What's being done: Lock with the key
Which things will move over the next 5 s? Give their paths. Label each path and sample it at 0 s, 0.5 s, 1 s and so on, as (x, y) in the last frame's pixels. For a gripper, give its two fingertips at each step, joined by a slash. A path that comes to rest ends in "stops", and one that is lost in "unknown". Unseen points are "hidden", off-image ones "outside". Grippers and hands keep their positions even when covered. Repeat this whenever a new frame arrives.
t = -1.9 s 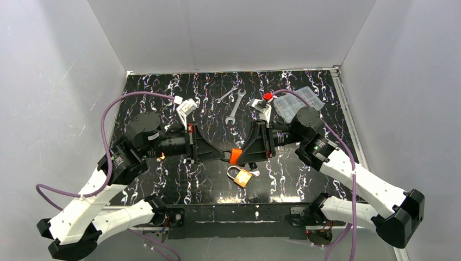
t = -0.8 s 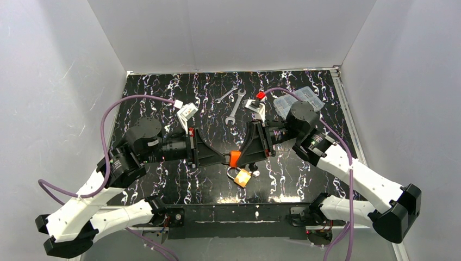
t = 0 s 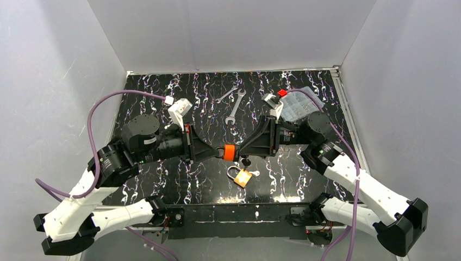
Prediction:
bunch of black-headed keys: (245, 160) (245, 159) (247, 159) (247, 157) (244, 154) (241, 151) (238, 149) (240, 152) stops
left gripper: (219, 151)/(218, 154) (220, 149)/(219, 152) (220, 147)/(219, 150) (220, 147)/(219, 150) (221, 148)/(219, 151) (222, 148)/(220, 151) (223, 140)/(210, 143) (196, 131)/(183, 138) (172, 136)/(154, 153) (169, 143)/(157, 157) (170, 147)/(163, 156)
right gripper: (238, 149)/(238, 154) (240, 151)/(240, 155) (242, 151)/(242, 155) (241, 150)/(241, 153) (240, 146)/(241, 150) (239, 143)/(241, 146) (233, 140)/(239, 142) (233, 141)/(239, 143) (239, 146)/(244, 150) (243, 152)/(246, 156) (242, 155)/(245, 158)

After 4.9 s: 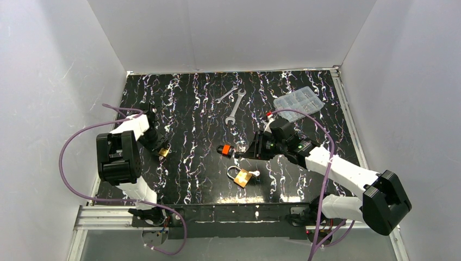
small brass padlock: (164, 151) (177, 156) (195, 156) (200, 156) (211, 164) (223, 174) (234, 184) (243, 191) (241, 188) (239, 185) (237, 182)
left gripper: (167, 145)/(158, 155) (179, 151)/(175, 159) (195, 151)/(192, 159) (200, 151)/(197, 159) (207, 155)/(204, 162) (214, 161)/(212, 166) (222, 166)/(220, 170) (234, 178)/(232, 180) (240, 173)/(237, 176) stops
right gripper: (244, 154)/(247, 157) (235, 158)/(239, 161) (213, 159)/(219, 165) (205, 155)/(210, 162) (213, 163)/(217, 170) (223, 173)/(226, 179) (232, 184)/(236, 188) (240, 191)/(243, 195) (239, 190)/(241, 194) (237, 188)/(240, 192) (235, 185)/(238, 190)

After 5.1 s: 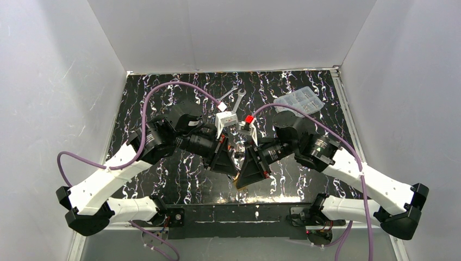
small brass padlock: (236, 181) (241, 159) (247, 134) (246, 122) (248, 121) (245, 123) (246, 127) (245, 131) (244, 134) stops
left gripper: (238, 174)/(236, 177) (239, 155)/(237, 159) (239, 131)/(238, 134) (238, 120)/(237, 123) (239, 119)/(238, 122) (237, 120)/(236, 124) (233, 126)/(233, 129) (233, 132)/(233, 135) stops
right gripper: (235, 185)/(238, 189) (244, 158)/(242, 170) (257, 127)/(252, 143) (252, 117)/(246, 129) (251, 117)/(245, 128) (246, 122)/(241, 129) (246, 127)/(243, 132) (245, 132)/(242, 137) (245, 135)/(242, 140) stops

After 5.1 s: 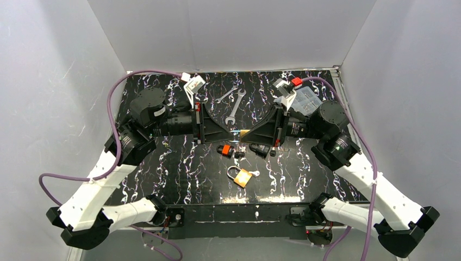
small brass padlock: (242, 135) (239, 136) (239, 138) stops
left gripper: (234, 134)/(233, 137) (234, 137)/(233, 140) (234, 139)/(233, 142) (233, 139)/(233, 142) (233, 140)/(232, 143) (232, 140)/(232, 144) (234, 142)/(233, 146) (235, 144)/(234, 147) (236, 141)/(235, 144) stops
right gripper: (243, 136)/(240, 140) (240, 136)/(238, 141) (239, 138)/(237, 143) stops

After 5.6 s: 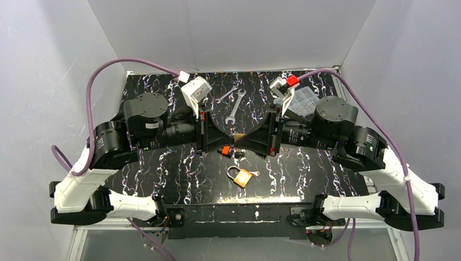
small brass padlock: (237, 139) (229, 141) (230, 137) (234, 131) (236, 130) (237, 134) (238, 135) (229, 130) (215, 149) (210, 163) (205, 172)
small silver key: hidden hidden hidden hidden (247, 130) (248, 135) (249, 135) (251, 132) (241, 153) (225, 163) (213, 168)
left gripper: (234, 138)/(233, 142) (226, 142)/(225, 145) (228, 137)/(226, 141) (230, 130)/(229, 133) (231, 128)/(230, 132) (232, 132)/(231, 136) (233, 133)/(233, 136) (224, 127)/(223, 130) (213, 146)/(211, 150) (207, 160)/(205, 163) (203, 168)/(199, 171)
right gripper: (237, 140)/(234, 145) (229, 142)/(226, 148) (227, 142)/(222, 149) (238, 137)/(236, 145) (248, 133)/(248, 141) (249, 132)/(249, 139) (248, 133)/(248, 137) (254, 131)/(254, 135) (243, 152)/(244, 155) (226, 162)/(228, 166) (213, 167)/(217, 171)

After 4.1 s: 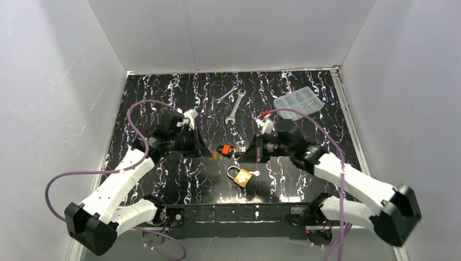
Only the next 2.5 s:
small brass padlock: (214, 155) (209, 164) (205, 173) stops
small silver key: (236, 159) (223, 164) (213, 168) stops
left gripper: (212, 153)/(210, 156) (207, 161)/(204, 164) (203, 167)/(196, 171) (211, 152)/(202, 157) (219, 137)/(210, 142) (225, 125)/(216, 130)
right gripper: (238, 158)/(238, 162) (224, 163)/(226, 166) (213, 167)/(219, 172) (221, 154)/(229, 160) (231, 139)/(238, 146) (238, 128)/(246, 135)

